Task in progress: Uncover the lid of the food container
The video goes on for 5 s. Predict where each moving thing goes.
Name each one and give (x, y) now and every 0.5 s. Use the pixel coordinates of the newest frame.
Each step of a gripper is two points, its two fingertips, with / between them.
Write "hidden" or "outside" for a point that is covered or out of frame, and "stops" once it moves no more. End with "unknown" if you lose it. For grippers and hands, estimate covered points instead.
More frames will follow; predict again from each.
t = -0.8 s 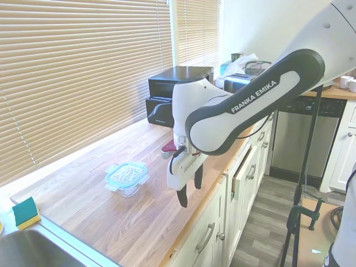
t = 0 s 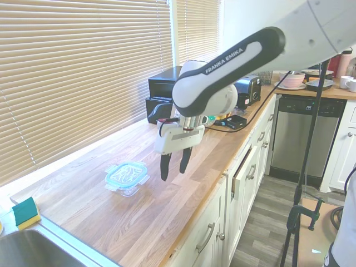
clear lid with blue rim: (127, 175) (127, 175) (127, 175) (127, 175) (127, 175) (127, 175) (127, 175) (124, 173) (121, 172) (117, 173) (118, 206)
robot gripper: (164, 180)/(182, 173) (151, 174)/(168, 170) (138, 168)/(154, 167) (126, 164)/(141, 166) (128, 160)/(142, 165) (134, 163)/(146, 170) (134, 165)/(145, 169) (132, 160)/(139, 162) (129, 153)/(132, 154) (117, 152)/(120, 153) (114, 205)/(117, 204)

